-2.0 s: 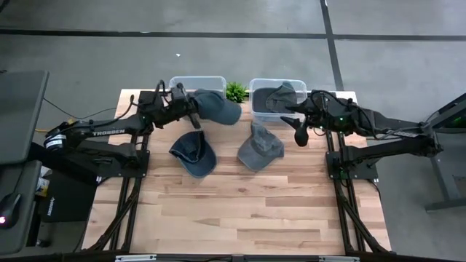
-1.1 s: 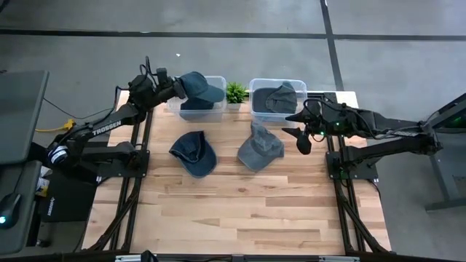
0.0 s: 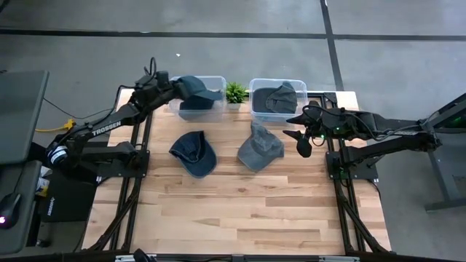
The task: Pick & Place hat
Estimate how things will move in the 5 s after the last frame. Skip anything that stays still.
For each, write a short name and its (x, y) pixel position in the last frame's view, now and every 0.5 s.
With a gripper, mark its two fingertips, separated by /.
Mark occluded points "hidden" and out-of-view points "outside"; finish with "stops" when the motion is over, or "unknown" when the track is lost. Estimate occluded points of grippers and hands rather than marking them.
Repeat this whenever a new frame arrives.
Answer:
teal baseball cap: (197, 90) (197, 90) (197, 90) (200, 89) (201, 84) (202, 82) (203, 82) (204, 83) (205, 84) stops
robot's left gripper: (192, 79)/(192, 79) (195, 83)/(195, 83) (195, 83)/(195, 83) (199, 79)/(199, 78) (199, 73)/(199, 73) (199, 72)/(199, 72) (200, 73)/(200, 73) (201, 74)/(201, 74) (202, 75)/(202, 75) stops
robot's right gripper: (283, 131)/(286, 122) (282, 131)/(285, 122) (278, 137)/(281, 127) (277, 137)/(280, 127) (277, 135)/(280, 126) (247, 119)/(252, 109) (231, 103)/(236, 94) (225, 94)/(229, 84) (225, 94)/(228, 84) (217, 93)/(219, 86) (217, 91)/(218, 90)

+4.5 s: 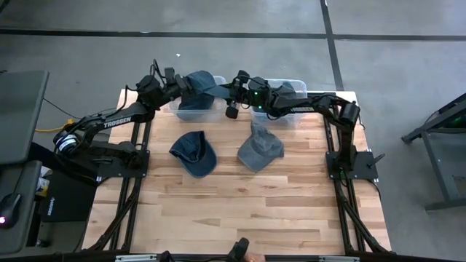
teal baseball cap: (205, 85) (205, 87) (205, 90) (205, 92) (206, 89) (207, 87) (205, 84) (202, 83) (200, 83) (198, 85) (196, 89)
robot's left gripper: (204, 76)/(204, 76) (204, 77)/(204, 77) (207, 82)/(207, 82) (201, 86)/(202, 86) (194, 81)/(194, 82) (196, 92)/(197, 95) (183, 77)/(190, 89) (172, 74)/(181, 87) (173, 76)/(182, 88) stops
robot's right gripper: (217, 93)/(219, 86) (217, 91)/(218, 90) (218, 93)/(218, 93) (219, 92)/(219, 92) (217, 87)/(217, 87) (220, 85)/(221, 84) (223, 84)/(223, 84) (222, 86)/(223, 86) (216, 92)/(216, 92) stops

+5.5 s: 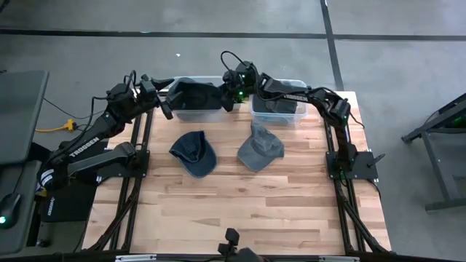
robot's left gripper: (175, 80)/(183, 92) (168, 81)/(179, 90) (154, 86)/(167, 91) (152, 100)/(165, 101) (156, 103)/(167, 104) (150, 96)/(162, 96) (148, 105)/(161, 105) (162, 99)/(174, 99) (174, 97)/(185, 96) (175, 94)/(186, 94) (164, 94)/(175, 96)
robot's right gripper: (212, 94)/(214, 90) (220, 94)/(221, 88) (238, 112)/(238, 112) (247, 119)/(247, 119) (247, 119)/(247, 119) (247, 120)/(247, 120) (248, 119)/(248, 119) (249, 119)/(249, 119) (249, 119)/(249, 119) (252, 120)/(252, 120) (251, 127)/(251, 127)

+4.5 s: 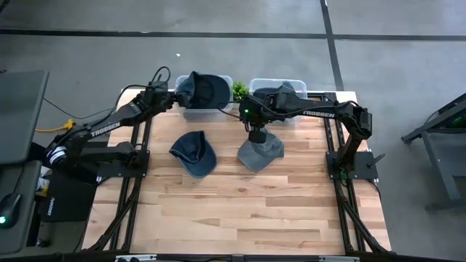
robot's left gripper: (175, 94)/(186, 94) (164, 94)/(175, 96) (163, 109)/(172, 112) (178, 119)/(184, 125) (185, 135)/(190, 143) (193, 146)/(197, 157) (197, 148)/(201, 159) stops
robot's right gripper: (252, 120)/(252, 120) (251, 127)/(251, 127) (258, 155)/(258, 155) (270, 160)/(270, 160) (266, 184)/(266, 184) (259, 186)/(260, 183) (260, 165)/(263, 157) (261, 154)/(266, 145) stops

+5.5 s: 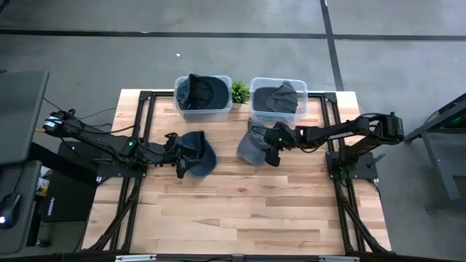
light gray baseball cap: (257, 143) (257, 142) (258, 143) (258, 145) (262, 142) (271, 134) (280, 126) stops
robot's left gripper: (198, 151)/(201, 161) (197, 150)/(201, 160) (197, 150)/(201, 160) (197, 151)/(201, 161) (208, 152)/(213, 161) (220, 153)/(224, 160) (241, 143)/(244, 151) (264, 136)/(267, 144) (268, 137)/(271, 143) stops
robot's right gripper: (261, 150)/(264, 141) (262, 149)/(263, 144) (262, 147)/(262, 147) (261, 152)/(261, 152) (268, 151)/(268, 151) (285, 138)/(285, 138) (286, 137)/(286, 137) (285, 137)/(285, 137) (284, 137)/(284, 137) (283, 138)/(283, 138) (278, 142)/(281, 140)

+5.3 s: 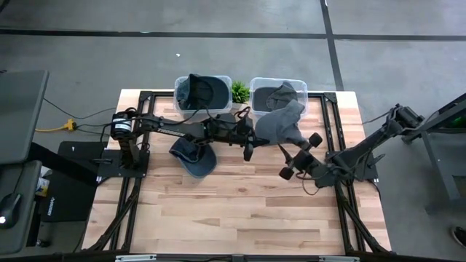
light gray baseball cap: (281, 125) (283, 128) (283, 131) (278, 125) (271, 115) (266, 110) stops
robot's left gripper: (268, 141)/(268, 141) (267, 142)/(267, 142) (266, 142)/(266, 143) (258, 134)/(258, 135) (253, 122)/(253, 122) (246, 116)/(245, 116) (246, 115)/(246, 115) (247, 115)/(247, 115) (247, 115)/(247, 115) stops
robot's right gripper: (279, 144)/(284, 137) (283, 153)/(287, 144) (287, 166)/(290, 156) (292, 156)/(296, 147) (287, 150)/(289, 141) (280, 142)/(282, 133) (280, 133)/(283, 121) (279, 126)/(281, 113) (278, 126)/(280, 114) (276, 123)/(277, 119) (277, 122)/(277, 121)

